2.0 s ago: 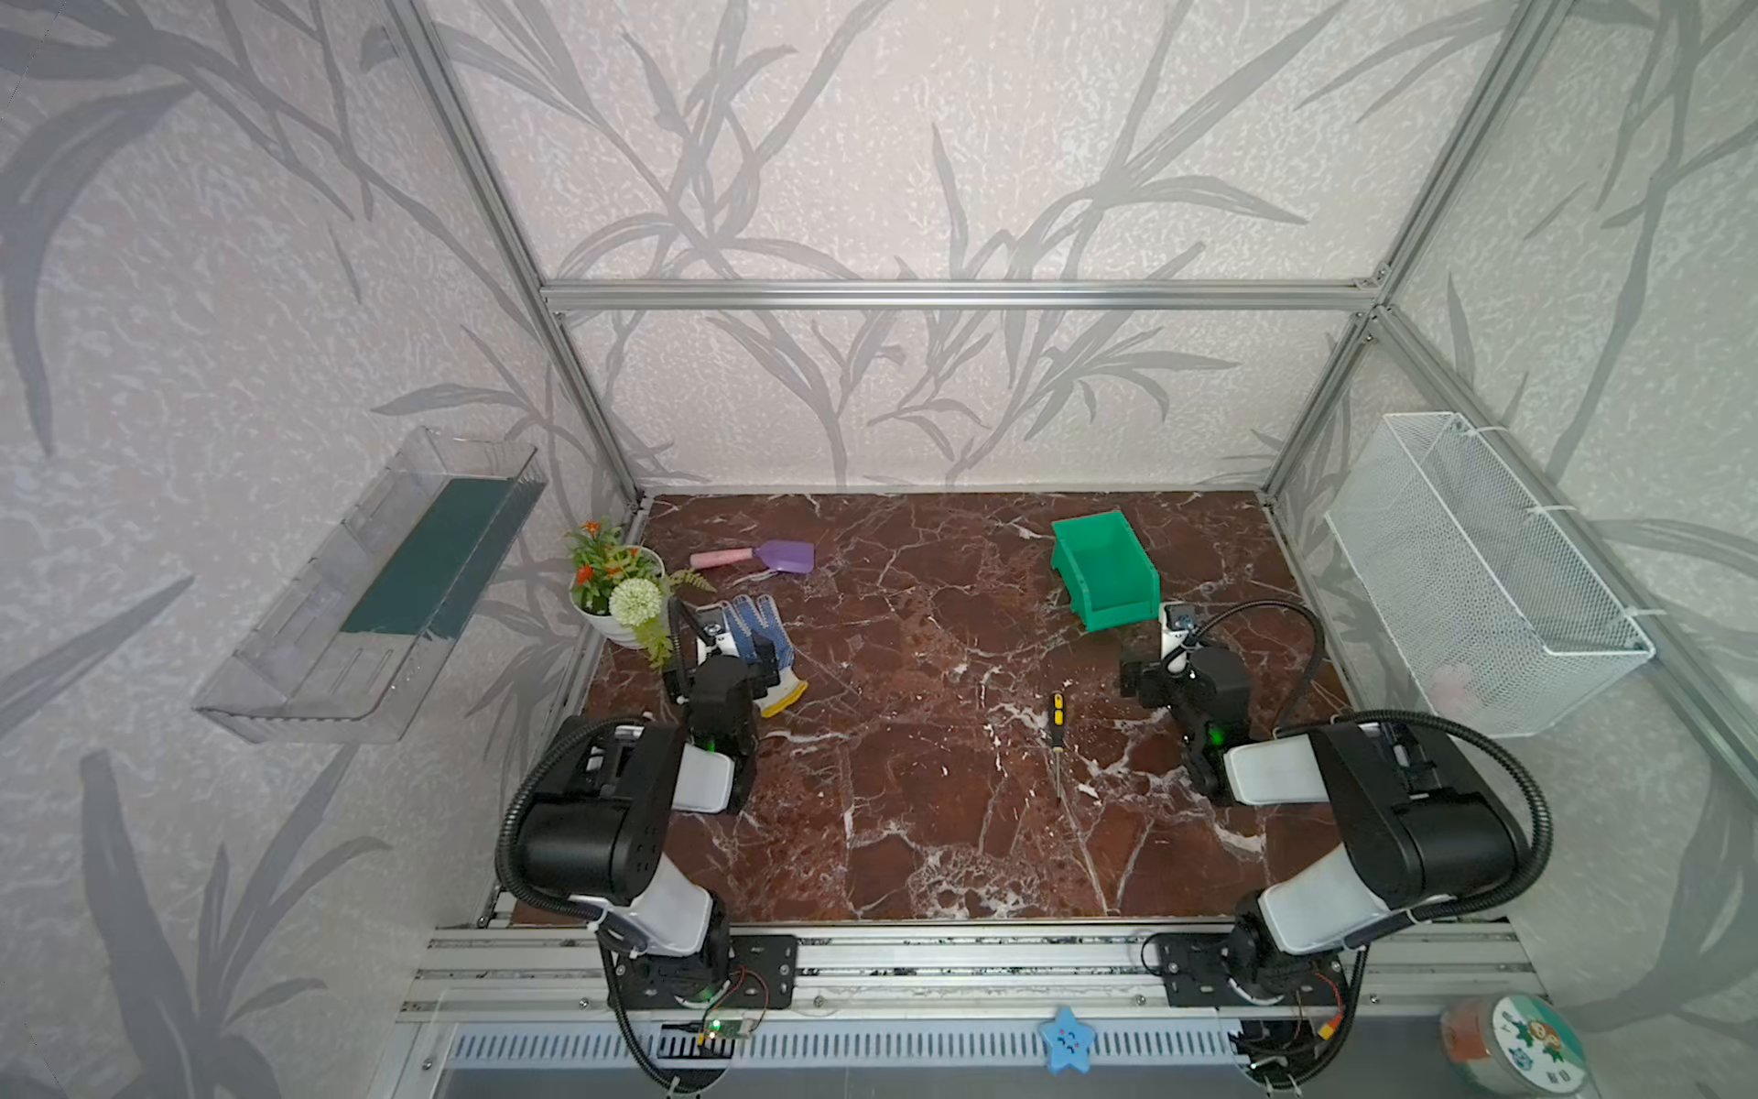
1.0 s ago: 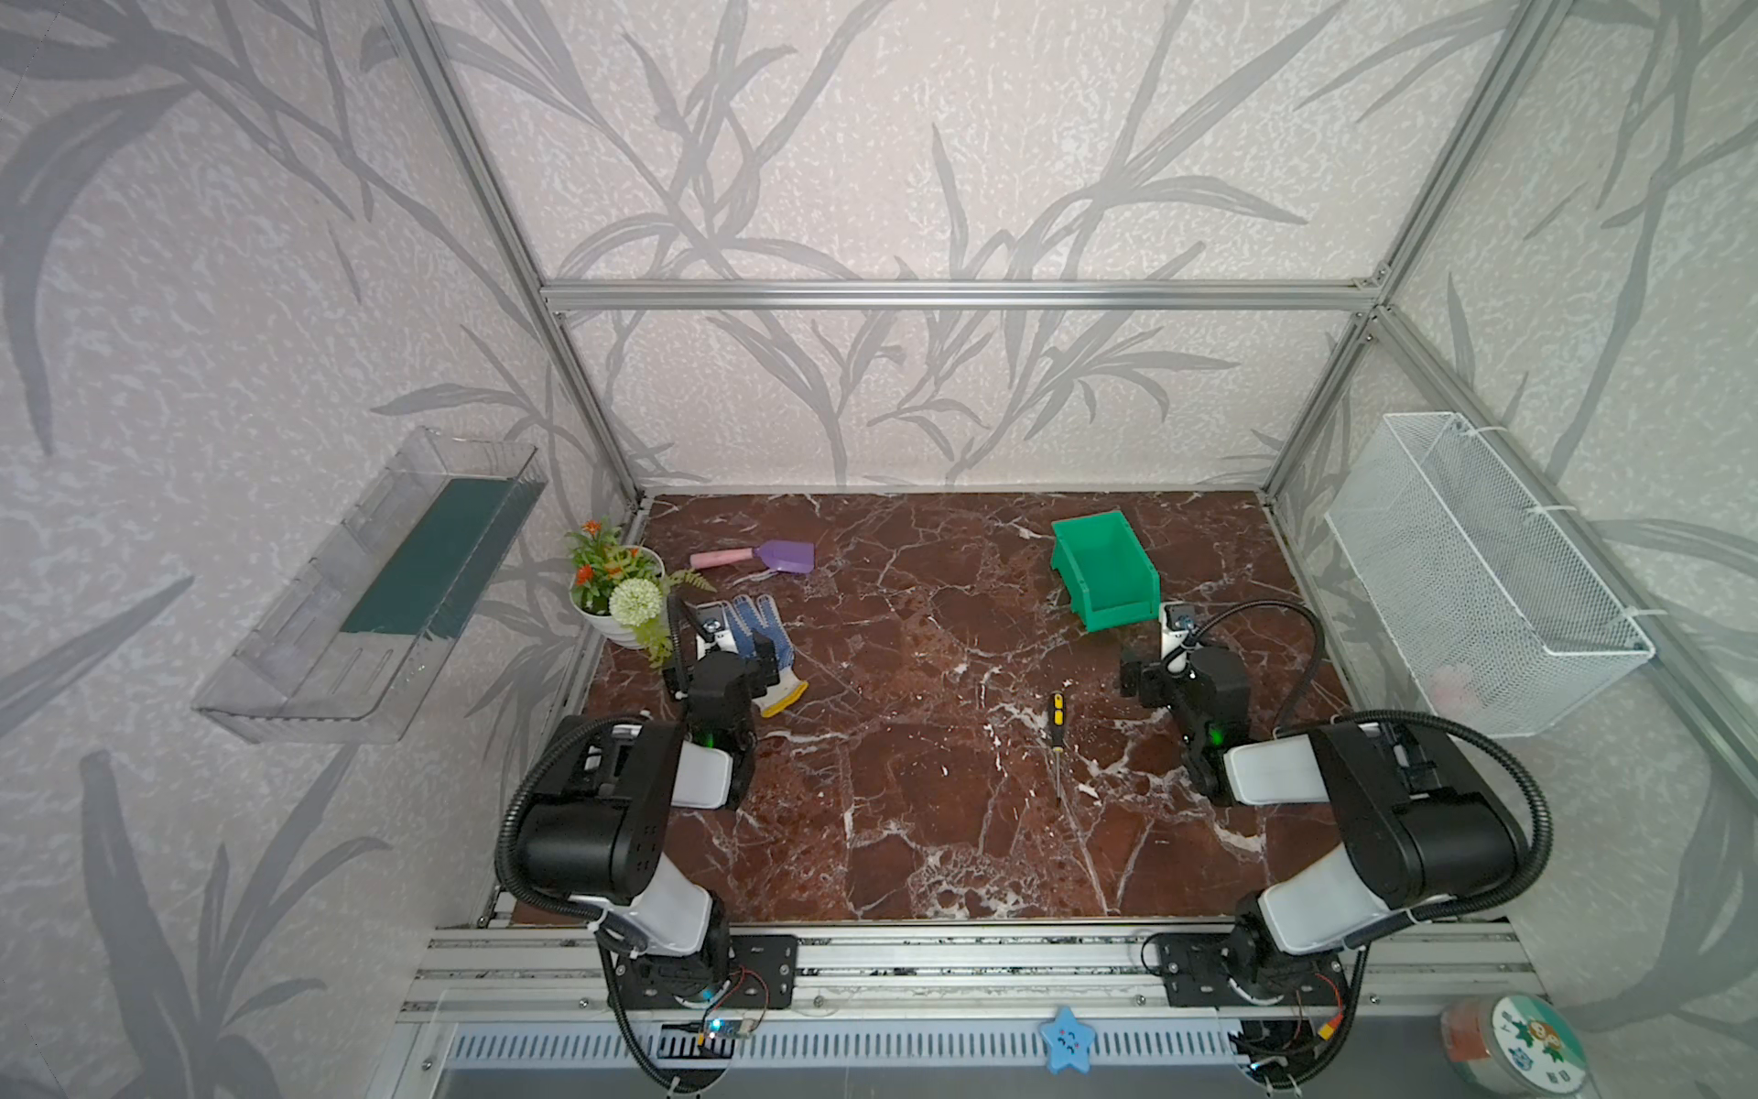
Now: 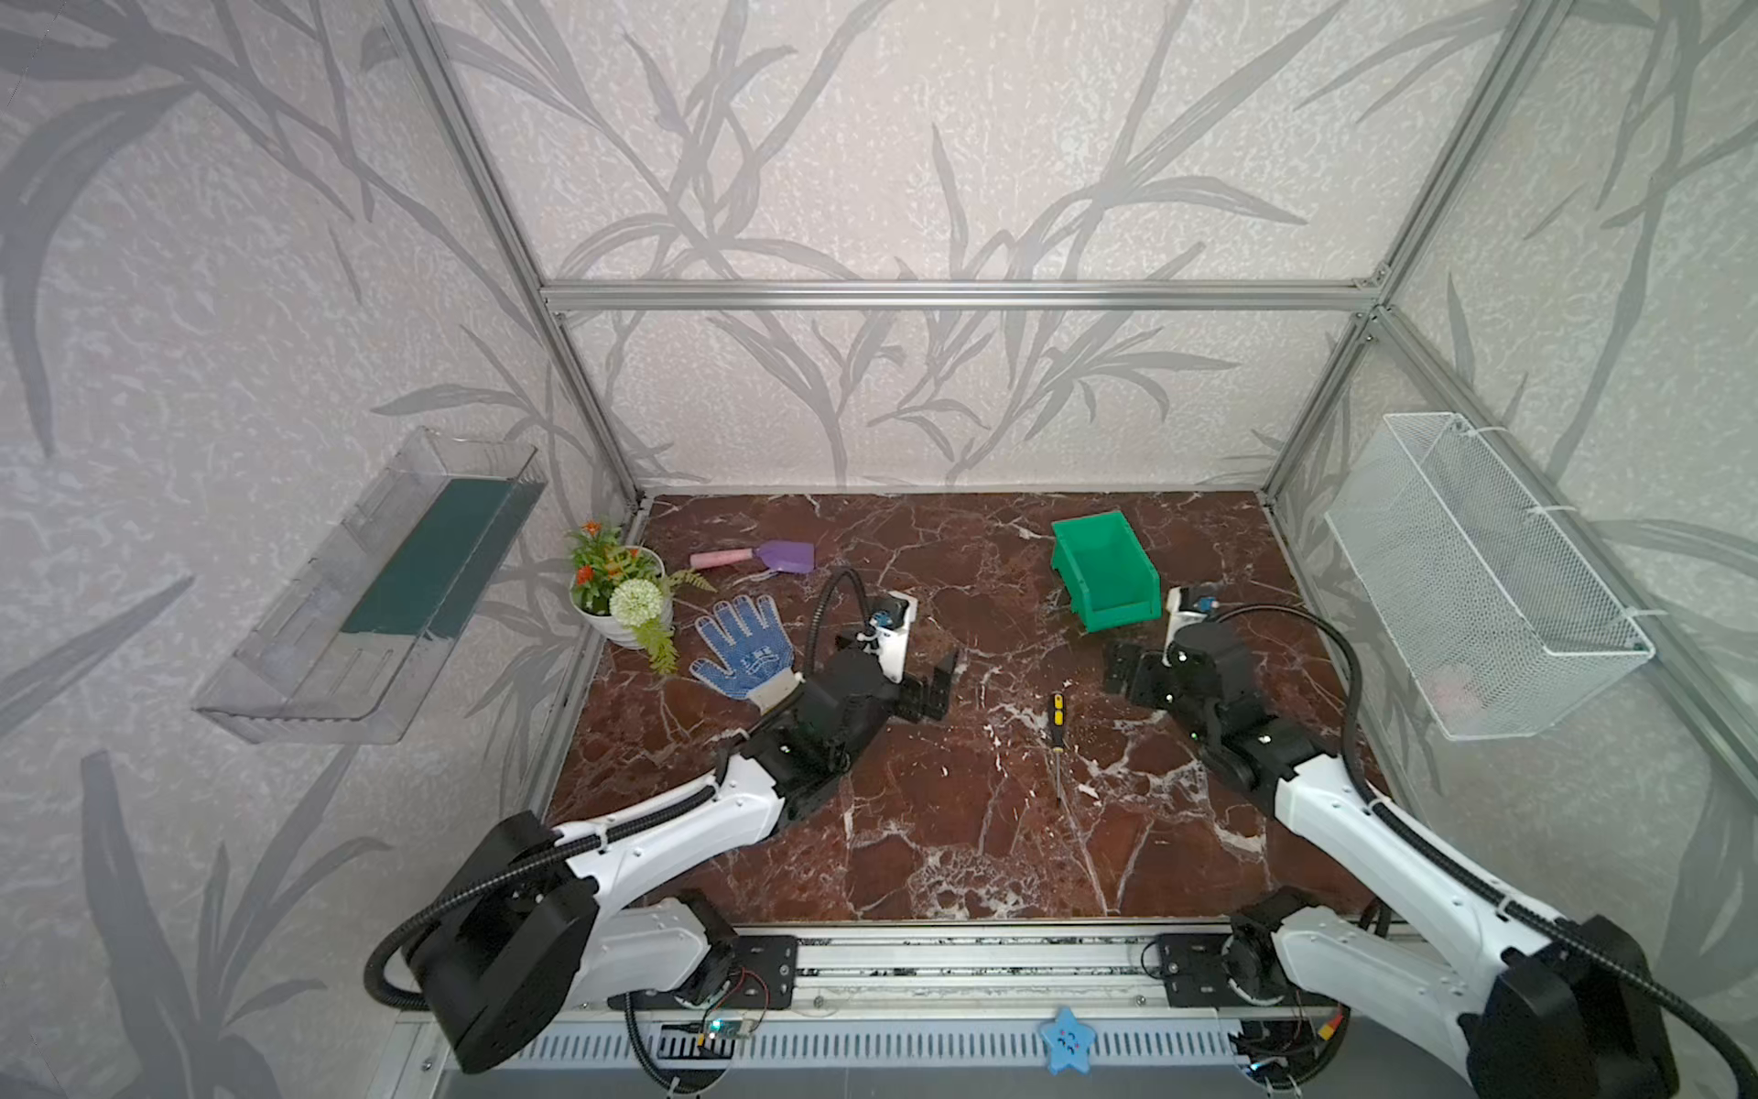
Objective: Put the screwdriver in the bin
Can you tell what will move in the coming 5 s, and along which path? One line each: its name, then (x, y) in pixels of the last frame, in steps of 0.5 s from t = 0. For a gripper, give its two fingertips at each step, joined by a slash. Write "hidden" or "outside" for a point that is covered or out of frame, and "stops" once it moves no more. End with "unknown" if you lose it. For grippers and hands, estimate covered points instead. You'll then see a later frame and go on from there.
black and yellow screwdriver: (1058, 731) (1058, 731) (1058, 731) (1060, 723) (1069, 693) (1112, 612) (1112, 573) (1097, 571) stops
left gripper: (882, 646)/(956, 651) (902, 696)/(954, 711) (906, 706)/(953, 725) (911, 702)/(958, 720) (928, 685)/(975, 702) (981, 661)/(1026, 676) (999, 668)/(1041, 681) (996, 680)/(1037, 693) stops
right gripper: (1110, 643)/(1184, 637) (1059, 698)/(1106, 688) (1045, 711)/(1077, 704) (1049, 704)/(1068, 702) (1056, 667)/(1075, 664) (1103, 590)/(1121, 589) (1105, 552)/(1121, 553) (1090, 550)/(1106, 553) (1088, 552)/(1104, 555) (1087, 553)/(1112, 558) (1124, 528)/(1187, 535)

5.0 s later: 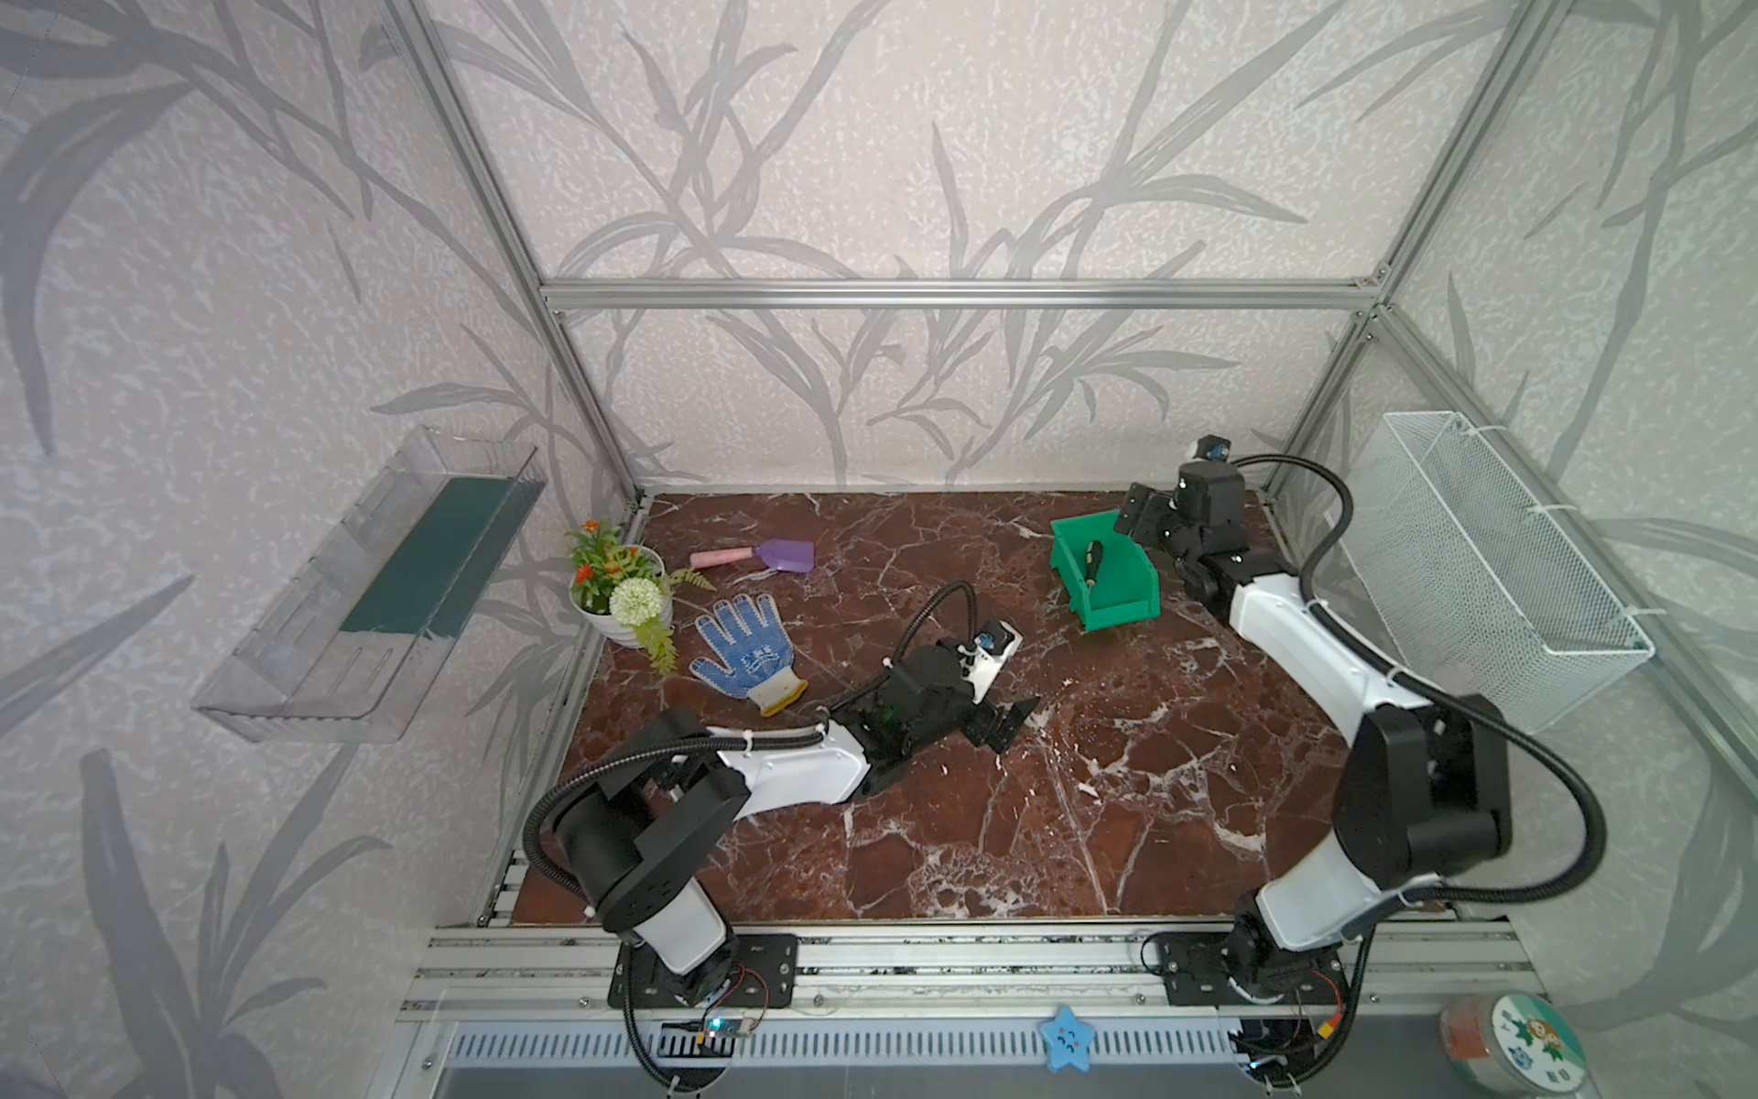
left gripper: (1000, 687)/(1038, 701) (946, 667)/(1000, 679) (810, 618)/(904, 626) (665, 695)/(758, 665) (665, 681)/(758, 654) (674, 662)/(770, 644) (669, 652)/(764, 639) stops
right gripper: (1121, 519)/(1181, 528) (1155, 619)/(1240, 615) (1159, 662)/(1255, 662) (1156, 662)/(1253, 659) (1159, 659)/(1255, 659) (1128, 661)/(1222, 654) (1117, 662)/(1210, 651) (1122, 657)/(1213, 646) stops

